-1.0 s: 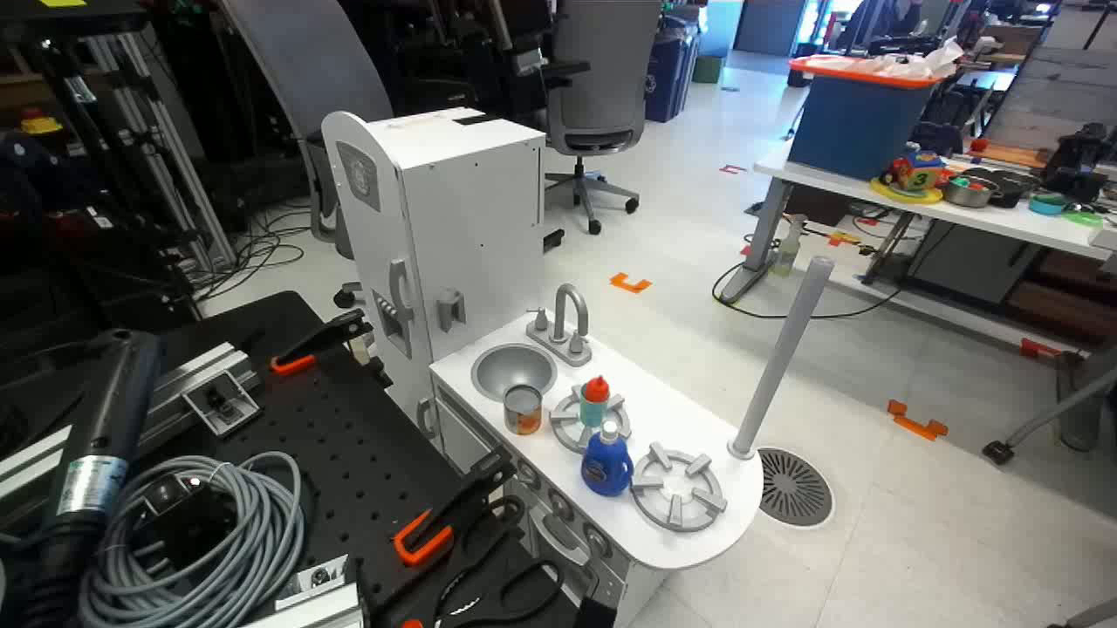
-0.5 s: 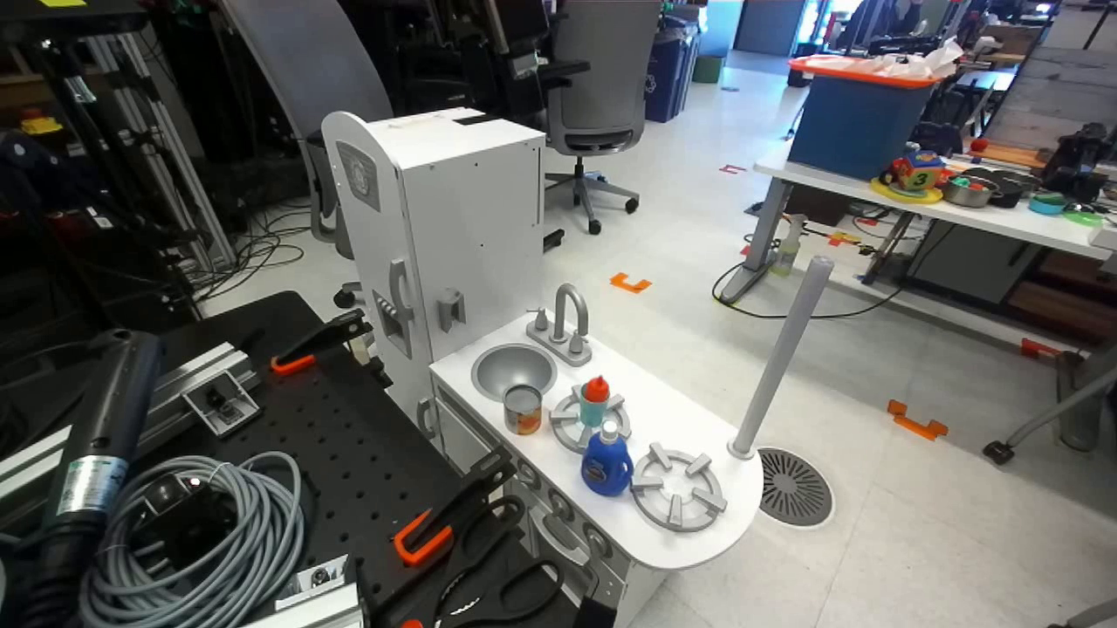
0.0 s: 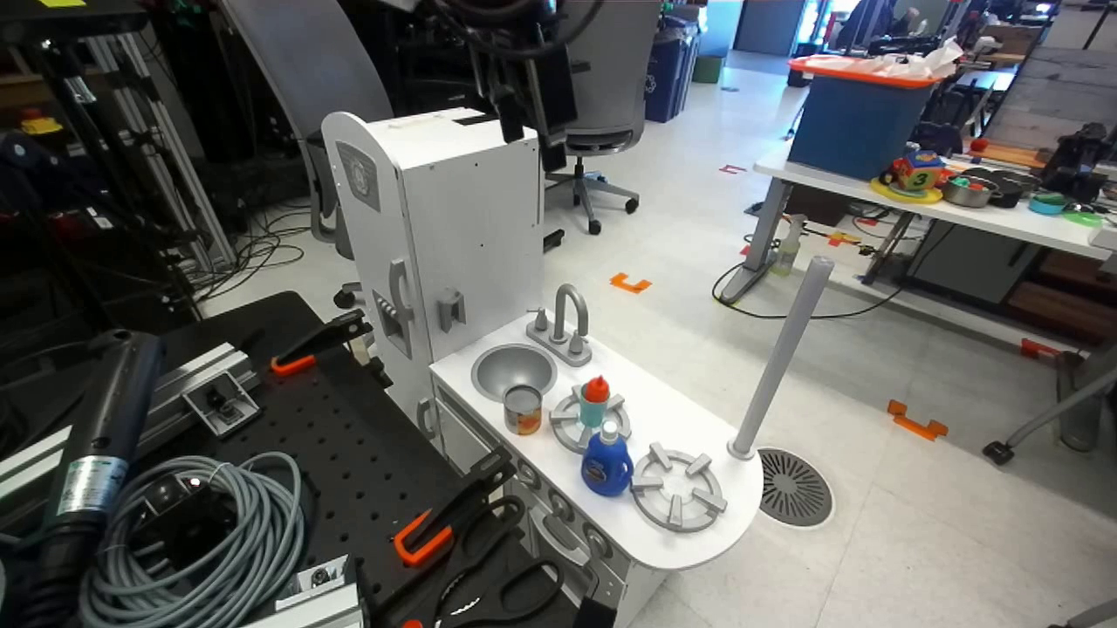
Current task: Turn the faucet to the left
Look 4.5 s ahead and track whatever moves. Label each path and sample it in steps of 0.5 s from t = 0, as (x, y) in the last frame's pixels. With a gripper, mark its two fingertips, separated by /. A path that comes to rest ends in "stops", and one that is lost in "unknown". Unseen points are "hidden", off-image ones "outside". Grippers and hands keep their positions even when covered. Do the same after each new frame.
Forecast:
robot gripper: (513, 141)/(555, 171) (593, 202)/(632, 233) (604, 251)/(641, 278) (586, 292)/(626, 312) (568, 316)/(613, 328) (561, 316)/(613, 325) (551, 319)/(607, 325) (538, 328)/(593, 332) (496, 325)/(551, 329) (467, 322)/(521, 331)

